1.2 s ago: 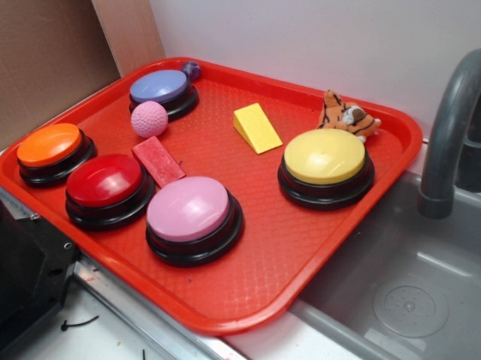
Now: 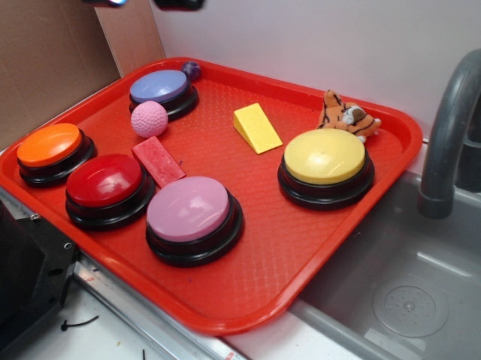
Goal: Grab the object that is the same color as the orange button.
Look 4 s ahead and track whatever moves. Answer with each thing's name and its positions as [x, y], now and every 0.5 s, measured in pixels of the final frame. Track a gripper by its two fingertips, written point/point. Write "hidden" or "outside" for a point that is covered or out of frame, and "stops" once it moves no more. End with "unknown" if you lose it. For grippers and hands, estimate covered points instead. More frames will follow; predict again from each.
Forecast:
orange plush tiger: [347, 119] [347, 119] [347, 119] [350, 119] [353, 120] [353, 122] [352, 123] [326, 99] [275, 15]
robot's right gripper: [119, 7]/[178, 8] [239, 54]/[300, 52] [291, 79]/[348, 77] [316, 109]/[371, 109] [326, 118]/[380, 117] [333, 128]/[386, 134] [335, 129]/[380, 136] [308, 104]/[348, 114] [253, 8]/[291, 11]

